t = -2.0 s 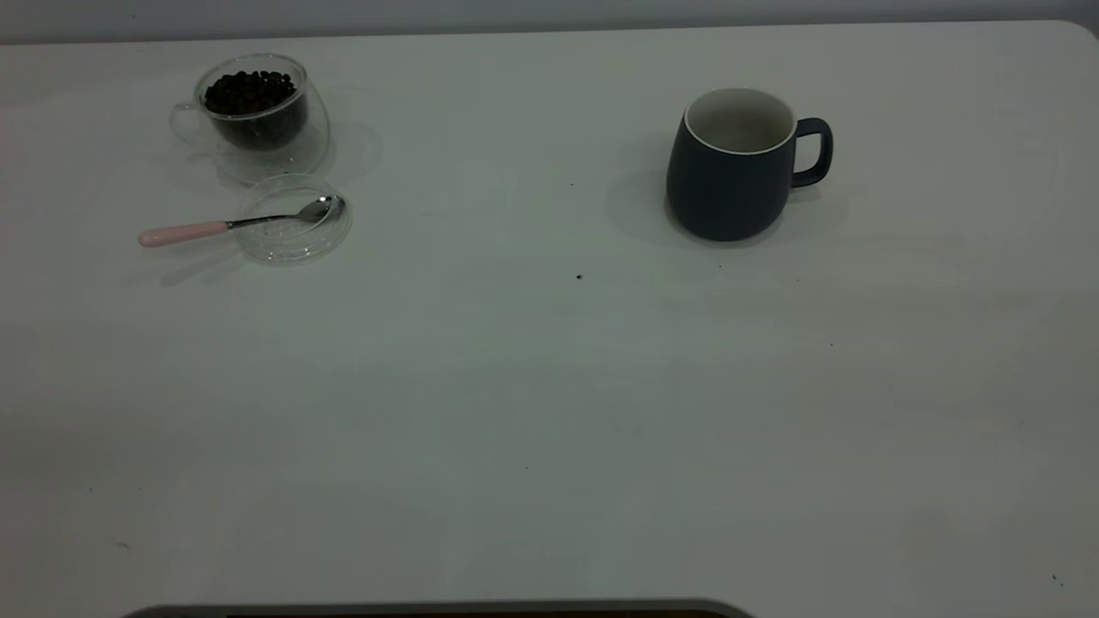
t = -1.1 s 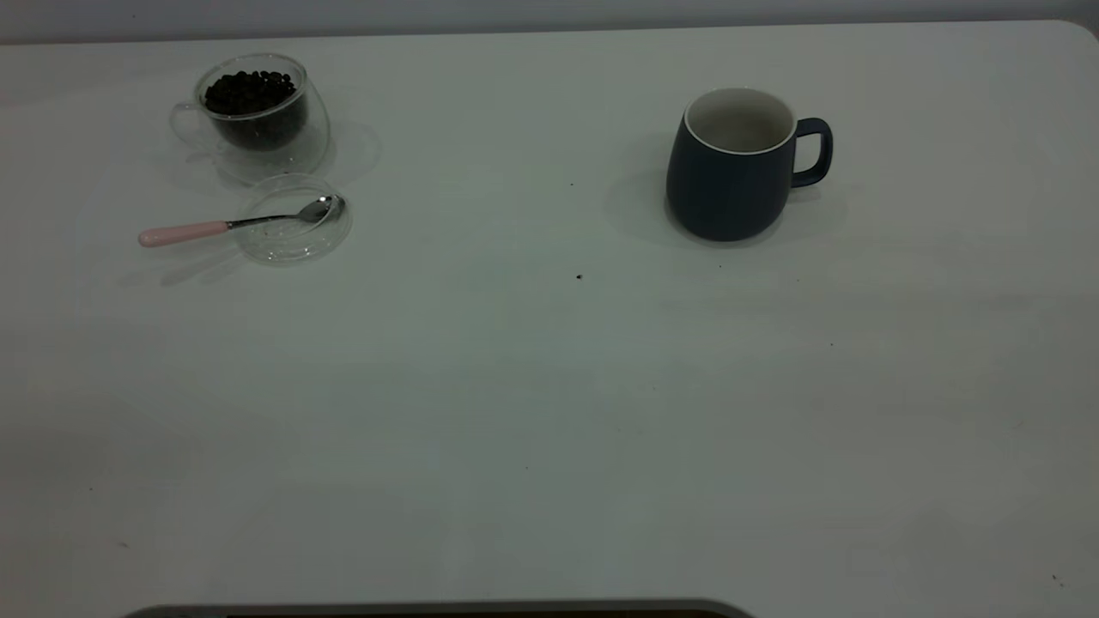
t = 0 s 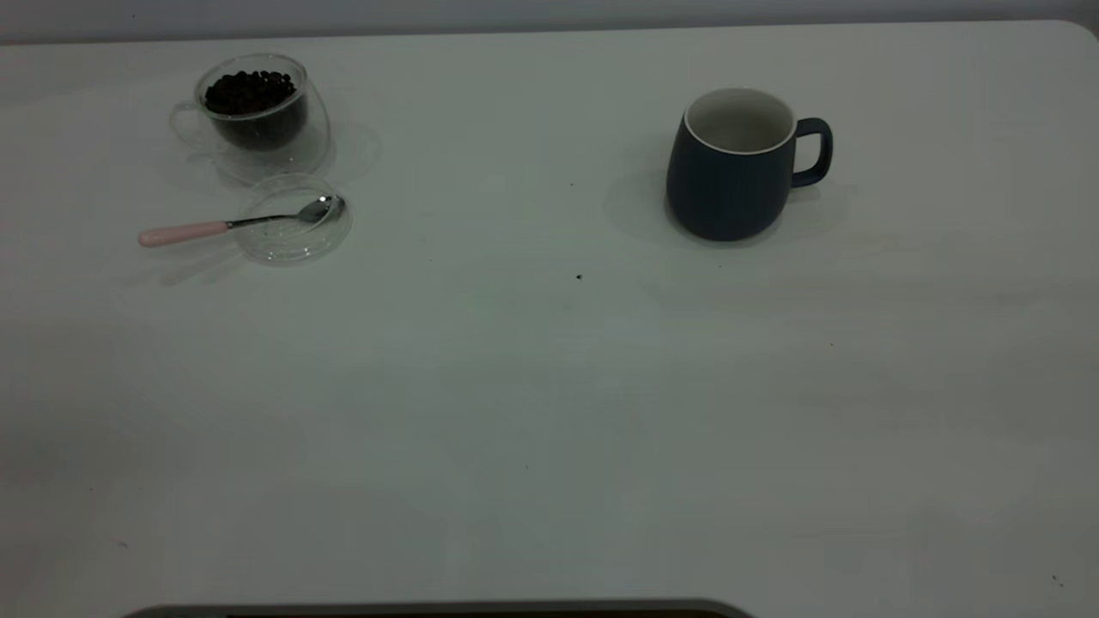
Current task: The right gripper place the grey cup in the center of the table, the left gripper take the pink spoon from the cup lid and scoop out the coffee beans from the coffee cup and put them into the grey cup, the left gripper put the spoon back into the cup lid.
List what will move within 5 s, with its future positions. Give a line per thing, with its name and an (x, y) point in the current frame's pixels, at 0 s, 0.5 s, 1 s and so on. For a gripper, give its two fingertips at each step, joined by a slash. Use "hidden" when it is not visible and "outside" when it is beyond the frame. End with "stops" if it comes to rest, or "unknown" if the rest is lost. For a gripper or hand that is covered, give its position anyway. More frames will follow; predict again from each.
dark grey mug: (742, 163) (742, 163) (742, 163) (742, 163) (705, 165) (660, 168) (573, 165) (555, 170) stops
robot's right gripper: outside outside (975, 70)/(1029, 17) (858, 108)/(859, 47) (823, 157)/(810, 102) (724, 168)/(722, 112) (616, 168)/(618, 113) (609, 133)/(614, 78) outside outside outside

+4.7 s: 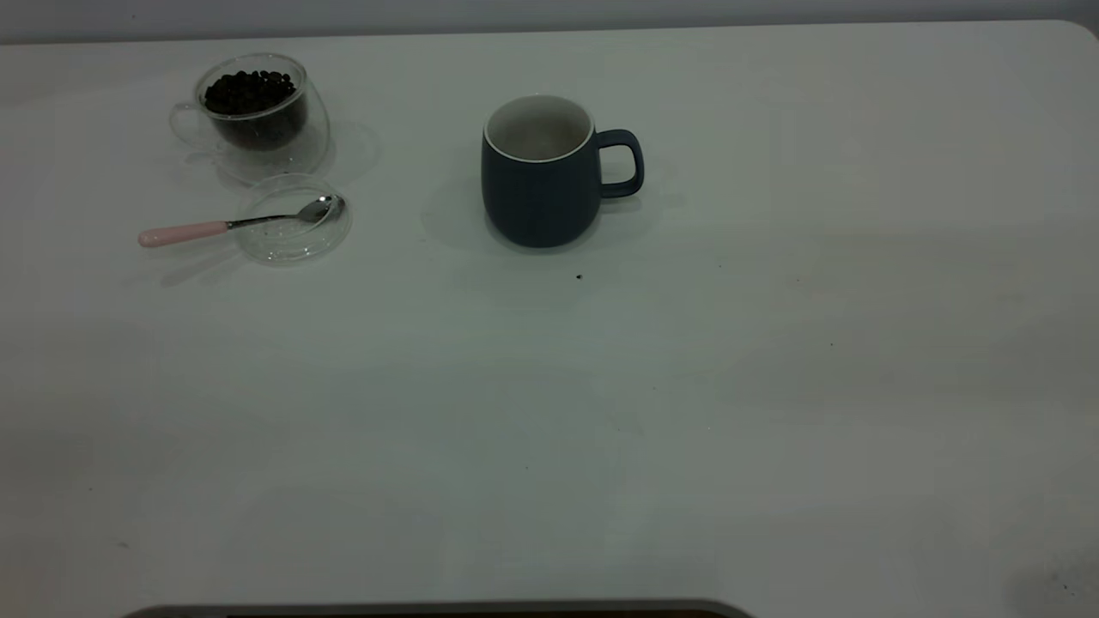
robot's left gripper: outside outside outside outside outside outside outside outside outside outside (64, 261)/(85, 203)

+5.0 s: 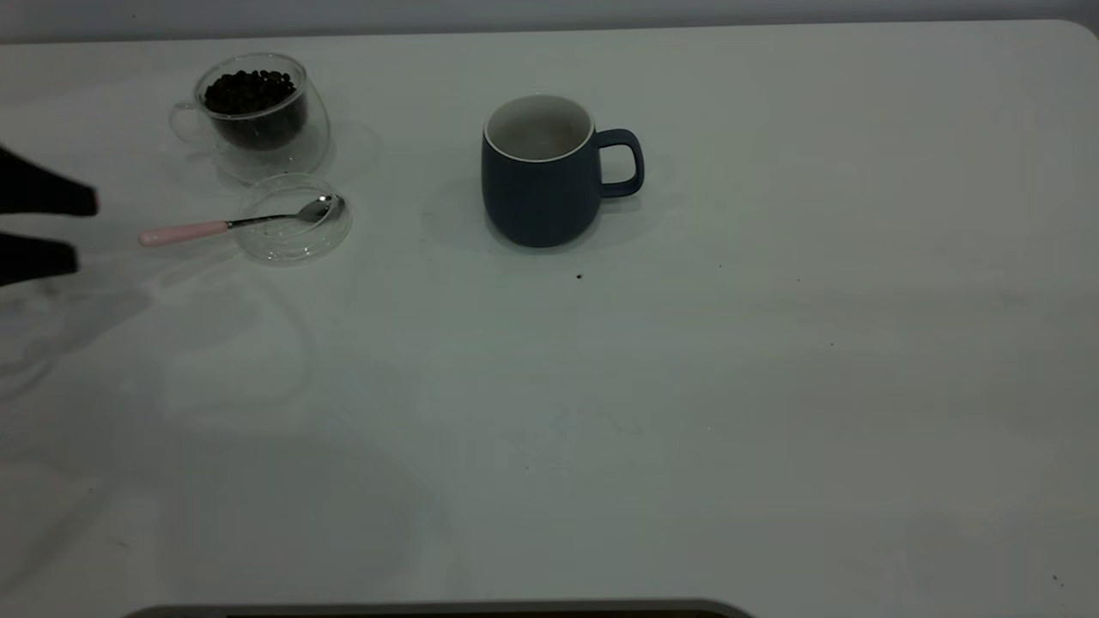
pink-handled spoon: (242, 221) (242, 221) (242, 221) (242, 221) (242, 221) (240, 217) (232, 205) (224, 193) (169, 127) (123, 50) (135, 77)
robot's left gripper: (64, 261)/(85, 203) (127, 267)/(152, 216) (148, 277)/(172, 225) (158, 276)/(180, 223) (161, 260)/(179, 206) (165, 249)/(177, 211) (171, 232)/(174, 219) (146, 204)/(150, 191) (73, 157)/(73, 142) outside (40, 81)/(43, 69)

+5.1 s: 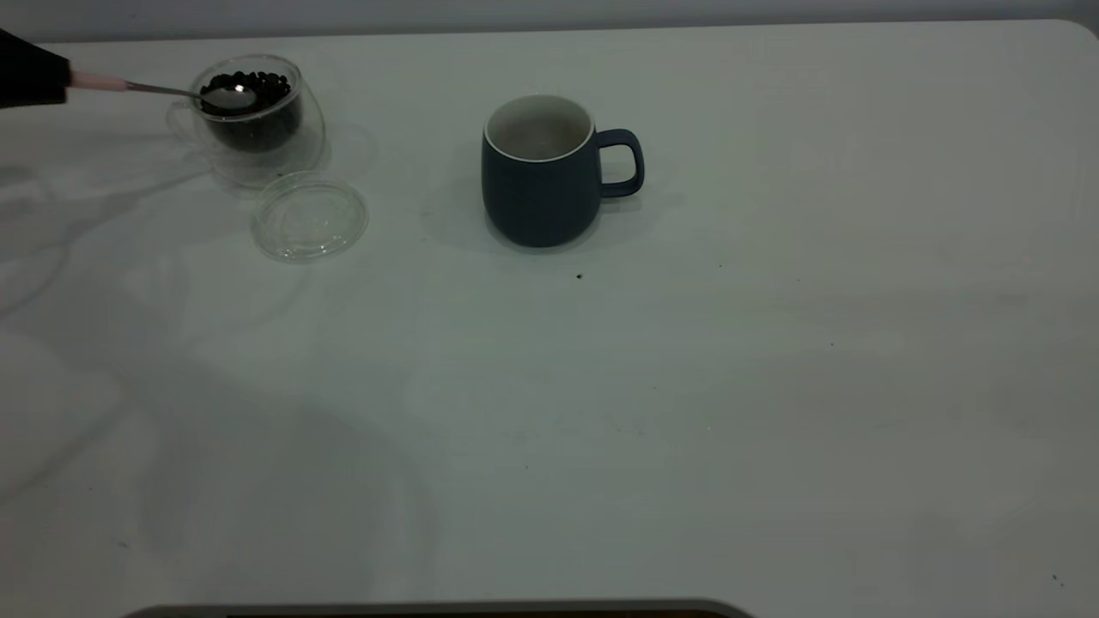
pink-handled spoon: (148, 89) (183, 94) (176, 92) (168, 90) (151, 85) (185, 80) (245, 77) (305, 73) (355, 72) (401, 72) (446, 72)
robot's left gripper: (57, 83)/(60, 71) (99, 88)/(103, 77) (110, 111)/(113, 99) (90, 94)/(92, 82) (54, 89)/(54, 75) (54, 88)/(54, 74) (79, 87)/(79, 72) (201, 71)/(202, 57) (301, 63)/(303, 48) (346, 65)/(349, 51) (368, 67)/(371, 57)

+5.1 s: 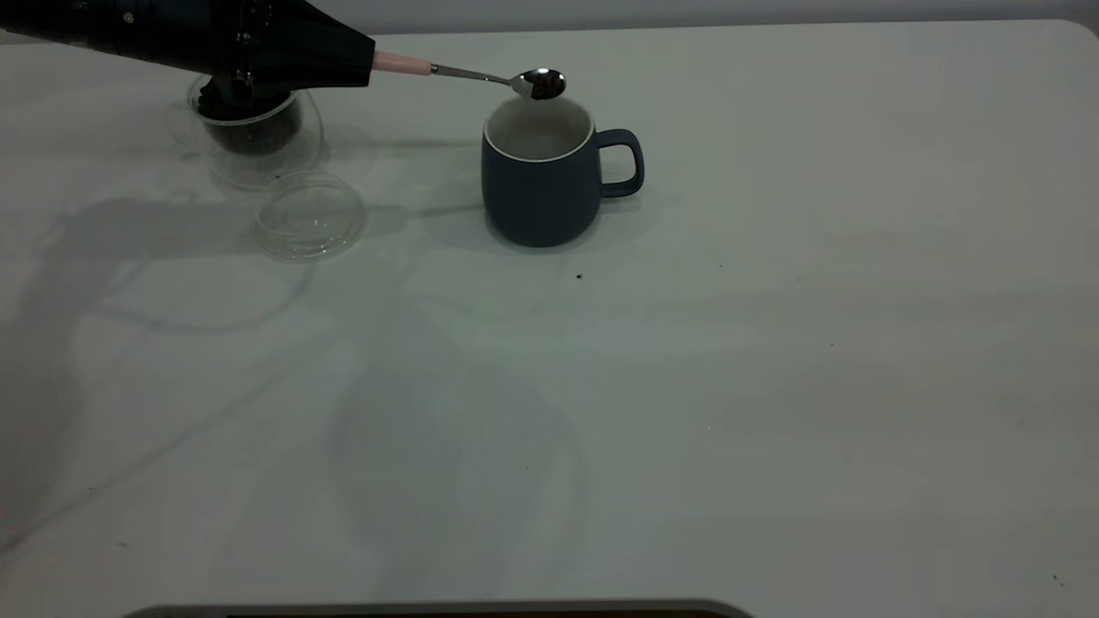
pink-handled spoon: (453, 72) (445, 78) (369, 105) (293, 132) (230, 157) (216, 176) (230, 196) (240, 182) (244, 189) (252, 197) (256, 203)
robot's left gripper: (368, 68)/(370, 58) (366, 68)/(368, 66) (329, 11)/(331, 7) (129, 74)/(130, 66) (146, 154)/(149, 145) (115, 161)/(117, 151) (139, 189)/(142, 178) (155, 178)/(158, 167) (159, 183)/(163, 172) (164, 194)/(171, 177) (171, 215)/(183, 185)

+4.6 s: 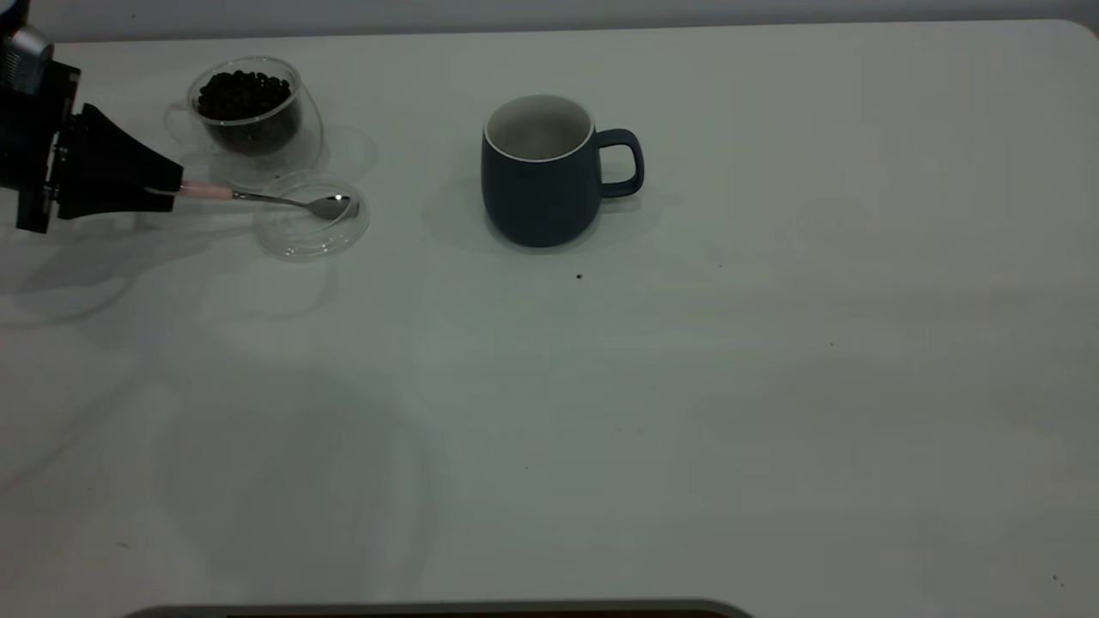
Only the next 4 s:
robot's left gripper: (168, 197)/(175, 176) (170, 217)/(183, 183) (143, 224)/(159, 181) outside outside outside outside outside outside

